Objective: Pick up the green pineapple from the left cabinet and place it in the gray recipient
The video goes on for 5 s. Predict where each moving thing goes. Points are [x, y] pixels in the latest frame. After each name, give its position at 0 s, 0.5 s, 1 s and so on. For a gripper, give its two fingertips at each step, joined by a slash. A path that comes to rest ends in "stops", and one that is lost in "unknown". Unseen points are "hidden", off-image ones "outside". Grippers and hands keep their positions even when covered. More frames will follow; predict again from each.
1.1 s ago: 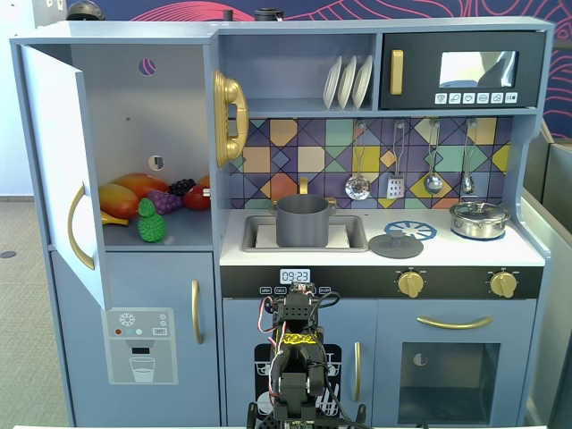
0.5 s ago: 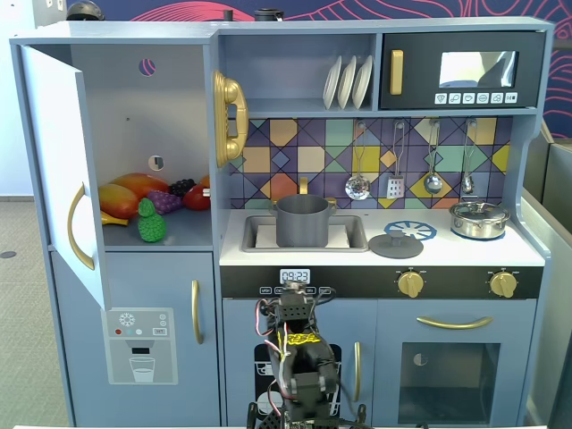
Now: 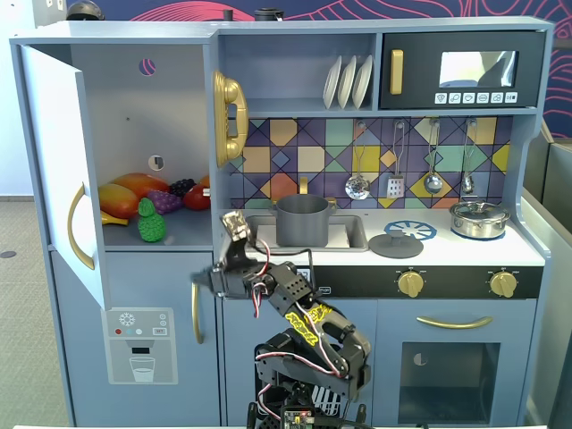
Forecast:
green toy pineapple: [151, 222] [151, 222] [151, 222] [151, 222] [151, 222] [151, 222] [149, 220] [158, 212] [239, 163] [286, 141] hidden
black robot gripper: [190, 278]/[197, 275] [163, 243]/[200, 230] [142, 249]/[184, 230] [134, 244]/[173, 228] [134, 237]/[172, 223] [130, 233]/[168, 221] [133, 223]/[164, 216] [144, 220]/[174, 210] [221, 167]/[251, 161] [277, 149]/[303, 149] [295, 181]/[318, 181]

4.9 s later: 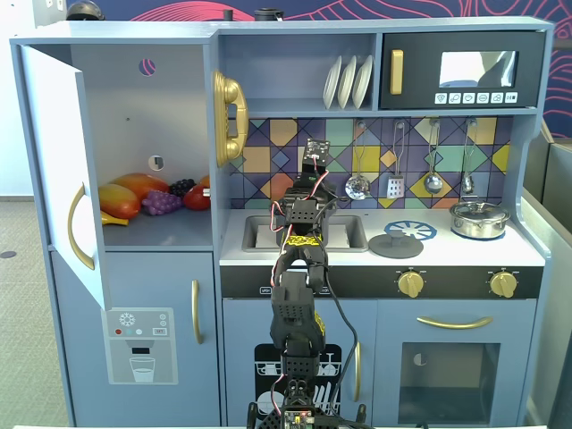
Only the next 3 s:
black robot gripper: [296, 179]/[320, 179] [293, 188]/[311, 188] [290, 197]/[303, 197] [289, 215]/[298, 215] [291, 249]/[298, 249] [293, 282]/[299, 282] [294, 302]/[299, 302]

